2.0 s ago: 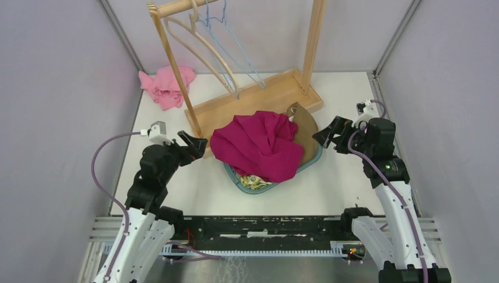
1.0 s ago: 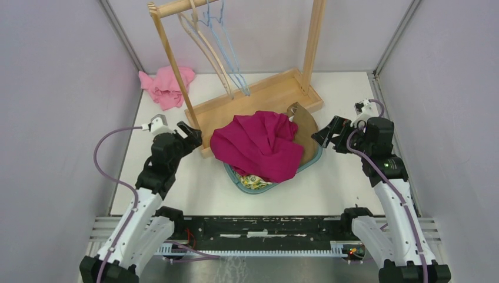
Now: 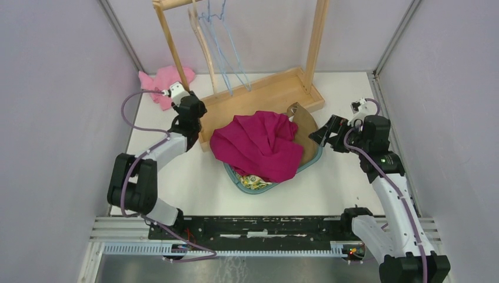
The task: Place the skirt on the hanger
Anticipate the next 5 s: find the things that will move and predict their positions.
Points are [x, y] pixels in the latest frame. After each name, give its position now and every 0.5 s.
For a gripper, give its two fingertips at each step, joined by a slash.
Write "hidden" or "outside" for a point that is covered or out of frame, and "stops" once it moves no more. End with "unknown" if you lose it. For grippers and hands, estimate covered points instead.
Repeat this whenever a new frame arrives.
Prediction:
wooden clothes rack: [246, 82] [258, 74] [263, 71] stops
light blue wire hanger: [232, 44] [249, 32] [253, 26] [256, 24] [256, 24] [253, 26] [254, 25] [255, 24] [255, 23] [257, 23] [259, 22]
light blue wire hanger: [216, 46] [233, 34] [232, 31] stops
wooden hanger: [203, 43] [218, 34] [222, 29] stops
robot's left gripper: [191, 107]/[199, 102] [200, 89]/[208, 85] [196, 83]/[211, 76] [186, 90]/[204, 81] [201, 123]/[220, 116] [205, 131]/[224, 126] [208, 134]/[226, 128] [209, 137]/[227, 132] stops
robot's right gripper: [310, 135]/[326, 140] [309, 135]/[326, 140] [309, 135]/[325, 140] [300, 131]/[316, 133] [285, 152]/[302, 149] [287, 157]/[306, 154] [271, 90]/[290, 87] [263, 72]/[278, 70] [264, 58]/[283, 54] [257, 32]/[277, 25] [255, 41]/[263, 38]

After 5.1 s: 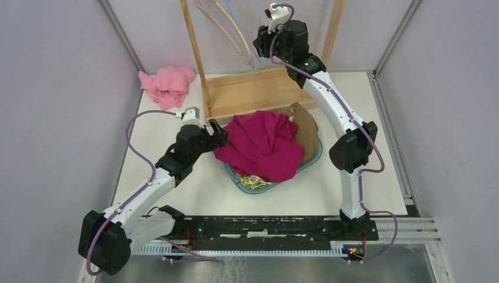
light blue wire hanger: [260, 22] [283, 23] [307, 52] [305, 87] [279, 109] [262, 125] [257, 127] [247, 139] [243, 154] [253, 150] [253, 150]
robot's left gripper: [209, 138]/[227, 133] [210, 135]/[228, 130] [228, 125]/[243, 124] [243, 133]/[251, 135] [244, 141]/[243, 143] [237, 133]/[236, 135] [233, 131]/[232, 131] [220, 138]/[220, 138] [203, 151]/[208, 145] [203, 155]/[210, 147] [204, 154]/[212, 147]
robot's right gripper: [255, 42]/[263, 38] [276, 27]/[285, 24] [301, 56]/[311, 53] [307, 107]/[314, 102] [288, 127]/[290, 123] [281, 122]/[281, 120] [278, 123]/[279, 121] [272, 134]/[276, 133] [278, 148]/[290, 148] [300, 116]/[318, 115] [295, 116]/[312, 115]

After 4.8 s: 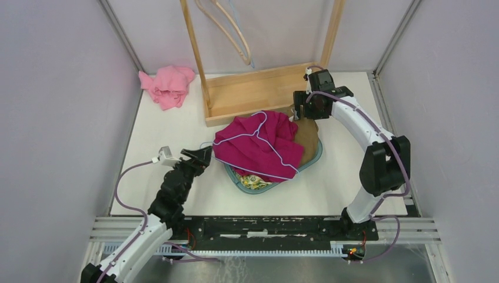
light blue wire hanger: [253, 150] [253, 150] [251, 149] [253, 148] [254, 147] [256, 147] [257, 148] [260, 146] stops
brown skirt: [299, 136] [299, 135] [300, 124] [320, 117] [341, 111] [337, 136] [333, 162] [332, 165] stops
robot's left gripper: [202, 154]/[210, 146] [211, 161]/[221, 152] [213, 153]/[221, 146] [214, 155]/[222, 148] [214, 155]/[223, 147] [215, 155]/[224, 148] [215, 149]/[228, 141] [221, 153]/[237, 145] [217, 149]/[233, 143] [243, 132]/[259, 124] [249, 130]/[257, 125]
robot's right gripper: [296, 119]/[314, 118] [302, 116]/[302, 116] [309, 91]/[309, 91] [329, 50]/[329, 50] [369, 52]/[369, 52] [371, 92]/[371, 92] [353, 115]/[353, 115] [352, 114]/[352, 114] [349, 114]/[349, 114] [346, 117]/[346, 117] [340, 120]/[340, 120]

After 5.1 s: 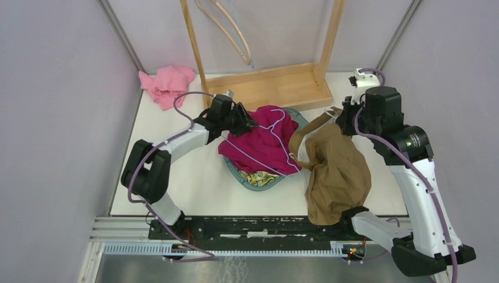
light blue wire hanger: [263, 147] [259, 143] [255, 142] stops
robot's left gripper: [250, 129]/[257, 125] [249, 125]/[249, 125] [231, 128]/[240, 121] [223, 125]/[236, 114] [238, 122]/[250, 110] [246, 128]/[256, 115] [250, 127]/[258, 114] [250, 126]/[259, 113] [253, 129]/[261, 115] [254, 126]/[261, 112] [248, 122]/[254, 108]
robot's right gripper: [339, 120]/[339, 120] [337, 121]/[337, 121] [335, 122]/[335, 122] [332, 122]/[332, 122] [331, 122]/[331, 122] [328, 124]/[328, 124] stops

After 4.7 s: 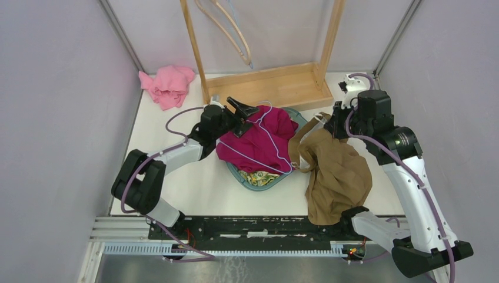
light blue wire hanger: [253, 144] [253, 142] [253, 143] [253, 144] [253, 144] [254, 141] [247, 130] [232, 120] [227, 113] [228, 110] [229, 114]
brown skirt: [333, 168] [333, 169] [333, 169] [333, 169] [333, 169] [332, 170] [332, 170] [330, 172] [327, 174] stops
robot's left gripper: [252, 123]/[258, 109] [250, 120]/[254, 105] [252, 113]/[255, 98] [259, 119]/[264, 105] [257, 127]/[263, 114] [270, 123]/[273, 117] [264, 112]/[264, 112] [245, 94]/[245, 94] [234, 84]/[234, 84] [233, 81]/[233, 81] [235, 88]/[235, 88]
robot's right gripper: [327, 125]/[327, 125] [326, 127]/[326, 127] [325, 126]/[325, 126] [323, 126]/[323, 126] [322, 126]/[322, 126] [322, 127]/[322, 127] [320, 129]/[320, 129] [307, 132]/[307, 132] [294, 141]/[294, 141] stops

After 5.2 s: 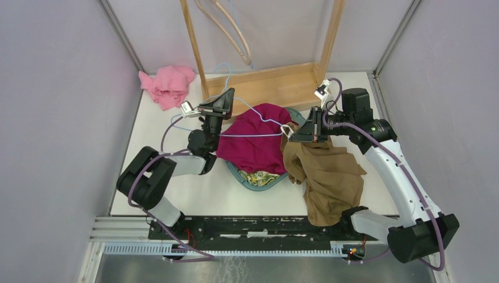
light blue wire hanger: [229, 114] [229, 113] [232, 112] [235, 111] [240, 114] [244, 114] [248, 115] [253, 115] [258, 116] [263, 118] [268, 121]
robot's left gripper: [233, 88]/[233, 88] [231, 88]/[231, 88] [236, 83]/[236, 83] [241, 84]/[241, 84] [245, 86]/[245, 86] [251, 89]/[251, 89] [256, 87]/[256, 87] [263, 87]/[263, 87] [268, 86]/[268, 86] [274, 88]/[274, 88] [282, 93]/[282, 93]
robot's right gripper: [291, 139]/[291, 139] [289, 137]/[289, 137] [286, 137]/[287, 137] [284, 137]/[286, 137] [286, 135]/[290, 137] [294, 133]/[300, 133] [304, 137]/[305, 137] [304, 141]/[306, 141] [304, 142]/[305, 143] [309, 142]/[312, 142] [313, 142]/[315, 142]

